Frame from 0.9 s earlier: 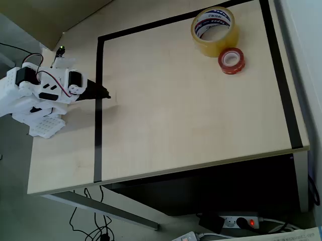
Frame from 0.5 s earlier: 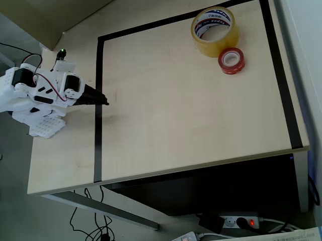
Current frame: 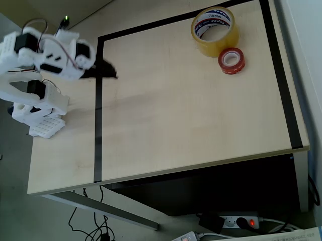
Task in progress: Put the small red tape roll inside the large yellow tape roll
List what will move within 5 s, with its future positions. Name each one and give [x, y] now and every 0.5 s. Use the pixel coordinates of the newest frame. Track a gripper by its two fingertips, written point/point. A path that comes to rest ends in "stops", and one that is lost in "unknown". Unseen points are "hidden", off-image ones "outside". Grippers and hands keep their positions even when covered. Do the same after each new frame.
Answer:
small red tape roll: [231, 61] [231, 61] [231, 61] [231, 61] [231, 61] [231, 61] [231, 61] [223, 65] [207, 70] [201, 73] [200, 73]
gripper: [116, 76]/[116, 76] [151, 34]/[151, 34] [196, 18]/[196, 18] [214, 39]/[214, 39] [224, 50]/[224, 50] [225, 55]/[225, 55] [224, 62]/[224, 62] [217, 69]/[217, 69] [200, 75]/[200, 75] [177, 78]/[177, 78] [177, 71]/[189, 66]

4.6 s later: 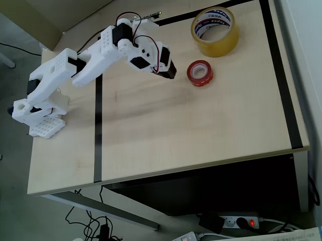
small red tape roll: [200, 73] [200, 73] [200, 73] [191, 72] [181, 71] [172, 15] [190, 3] [198, 11] [202, 21] [216, 33] [219, 36]
gripper: [174, 77]/[174, 77] [176, 74]/[191, 68] [176, 84]/[197, 77] [174, 86]/[183, 83] [172, 84]/[176, 83] [171, 19]/[173, 15] [193, 7]/[194, 3] [202, 20]/[204, 16] [202, 32]/[204, 28] [200, 34]/[206, 25] [185, 54]/[186, 53]

